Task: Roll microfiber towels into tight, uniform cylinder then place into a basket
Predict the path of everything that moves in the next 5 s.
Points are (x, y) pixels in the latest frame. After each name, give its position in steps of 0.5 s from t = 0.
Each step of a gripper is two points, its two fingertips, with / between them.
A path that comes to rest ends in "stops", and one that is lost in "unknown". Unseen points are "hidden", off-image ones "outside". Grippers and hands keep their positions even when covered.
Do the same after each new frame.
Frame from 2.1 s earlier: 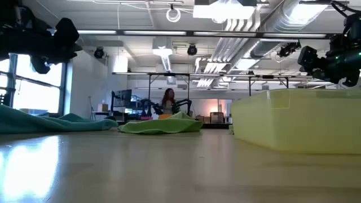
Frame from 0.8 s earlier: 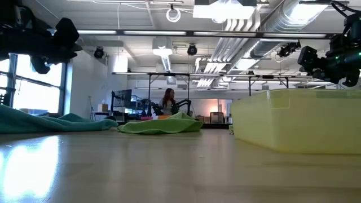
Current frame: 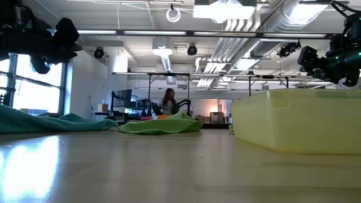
green microfiber towel: (162, 125) (162, 125) (162, 125) (162, 125) (162, 125) (162, 125) (162, 125) (162, 125) (162, 125) (161, 126) (156, 129)
robot's left gripper: (77, 55)/(81, 50) (77, 55)/(81, 50) (77, 55)/(81, 50) (77, 55)/(81, 50) (83, 27)/(85, 20) (104, 20)/(106, 15) (154, 55)/(157, 51) (177, 88)/(181, 88) (161, 124)/(166, 126) (152, 142)/(158, 141) (142, 129)/(143, 126)

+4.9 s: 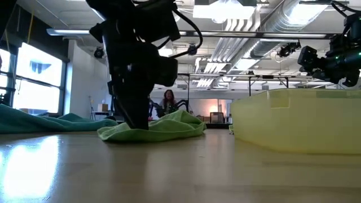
green microfiber towel: (156, 129) (155, 129) (155, 129) (154, 129) (155, 129) (155, 129) (155, 129) (155, 129) (155, 129) (159, 129) (165, 130)
robot's left gripper: (141, 140)/(142, 137) (147, 113)/(149, 114) (131, 132)/(134, 134) (133, 132)/(137, 135) (148, 129)/(151, 131) (149, 129)/(152, 131) (158, 116)/(161, 117) (164, 105)/(171, 107) (150, 122)/(158, 123) (165, 134)/(172, 132) (158, 125)/(162, 129)
robot's right gripper: (301, 69)/(313, 75) (291, 61)/(299, 70) (288, 44)/(294, 52) (288, 42)/(297, 48) (271, 29)/(277, 36) (232, 42)/(235, 47) (219, 82)/(219, 83) (208, 97)/(206, 97) (205, 101)/(203, 100) stops

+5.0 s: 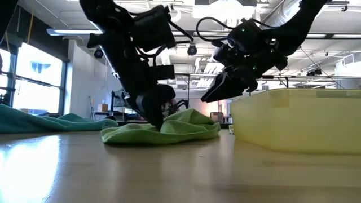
green microfiber towel: (165, 130) (160, 126) stops
yellow plastic basket: (302, 121) (304, 95) (302, 118) (303, 121) (307, 121) (307, 121) (307, 121) (336, 121) (349, 116) (345, 114) hidden
robot's right gripper: (205, 100)/(201, 99) (208, 116)/(204, 109) (204, 99)/(201, 96) (221, 114)/(224, 109) (252, 100)/(247, 102) (266, 101)/(253, 102) (271, 121)/(266, 122) (306, 124)/(306, 124) (342, 119)/(342, 119) outside outside

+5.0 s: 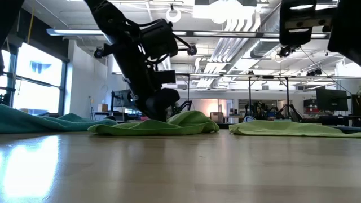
robot's left gripper: (160, 124)/(165, 126) (160, 123)/(165, 126) (160, 123)/(165, 126) (160, 123)/(165, 126) (160, 123)/(165, 126) (160, 123)/(165, 126) (160, 123)/(165, 126) (161, 123)/(167, 125) (187, 105)/(192, 106) (127, 106)/(125, 110) (110, 117)/(105, 120)
robot's right gripper: outside outside outside outside outside outside outside outside (289, 56)/(285, 52) (237, 97)/(236, 93) (215, 99)/(213, 96)

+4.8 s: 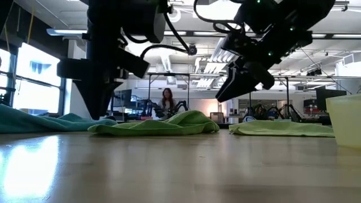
green microfiber towel: (159, 126) (159, 126) (159, 126) (159, 126) (159, 126) (161, 125) (173, 110) (184, 92) (184, 89) (185, 87) (186, 81)
robot's left gripper: (102, 115)/(97, 118) (117, 120)/(114, 123) (101, 129)/(98, 131) (97, 136)/(96, 136) (100, 136)/(100, 136) (102, 135)/(102, 135) (125, 96)/(125, 96) (139, 47)/(139, 48) (138, 51)/(138, 51) (141, 42)/(141, 43) (137, 48)/(138, 49)
robot's right gripper: (218, 99)/(216, 97) (215, 100)/(213, 97) (212, 110)/(211, 108) (211, 114)/(209, 110) (210, 130)/(208, 125) (213, 131)/(213, 131) (223, 100)/(223, 100) (218, 50)/(218, 50) (222, 38)/(222, 38) (226, 45)/(226, 45) (216, 33)/(216, 33)

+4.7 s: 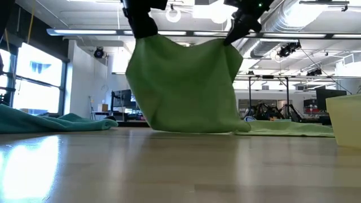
green microfiber towel: (185, 86) (186, 77) (187, 69) (192, 78) (180, 65) (173, 76) (165, 73) (172, 79) (169, 77) (168, 72) (165, 80)
robot's left gripper: (140, 35)/(140, 35) (138, 38)/(138, 38) (142, 24)/(142, 24) (151, 25)/(151, 26) (146, 19)/(146, 19) (130, 28)/(131, 28) (125, 27)/(125, 27) (128, 29)/(128, 29) (123, 30)/(123, 30) (124, 29)/(124, 29) (123, 32)/(123, 32)
robot's right gripper: (224, 44)/(224, 44) (215, 31)/(215, 31) (213, 30)/(213, 30) (214, 24)/(214, 24) (215, 17)/(215, 17) (212, 27)/(212, 27) (209, 34)/(209, 34) (222, 40)/(222, 40) (210, 46)/(210, 46) (210, 27)/(210, 27) (212, 48)/(212, 48)

